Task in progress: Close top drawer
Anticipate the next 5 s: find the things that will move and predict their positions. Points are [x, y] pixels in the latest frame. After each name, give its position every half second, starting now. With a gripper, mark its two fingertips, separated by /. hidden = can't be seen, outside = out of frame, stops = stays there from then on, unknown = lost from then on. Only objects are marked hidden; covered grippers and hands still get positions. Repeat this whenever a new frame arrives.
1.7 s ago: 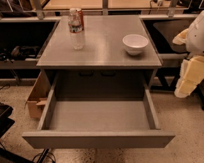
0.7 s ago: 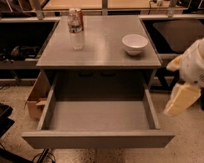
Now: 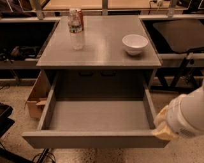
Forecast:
grey top drawer: [99, 108] [99, 108] [99, 108] [99, 108] [100, 105] [100, 100] [100, 93] [100, 88] [100, 87] [100, 85] [100, 81]
robot gripper with yellow fingers: [155, 123]/[153, 133] [150, 143]/[149, 148] [145, 162]/[145, 162] [134, 156]/[133, 159] [131, 146]/[130, 150] [130, 141]/[130, 144] [127, 131]/[126, 134] [125, 120]/[123, 123] [124, 118]/[123, 120] [124, 115]/[122, 118] [124, 110]/[122, 113]

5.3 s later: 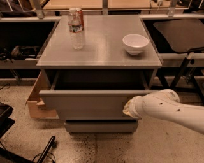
grey top drawer: [100, 78] [100, 77] [100, 74] [100, 72] [100, 71] stops
robot gripper with yellow fingers: [124, 109]/[123, 111] [125, 103]/[124, 106] [125, 99]/[124, 102] [126, 98]/[124, 101] [126, 95]/[124, 104] [127, 92]/[125, 110] [127, 89]/[125, 116] [127, 89]/[125, 114] [127, 90]/[124, 107] [131, 98]/[129, 107] [139, 87]/[139, 93]

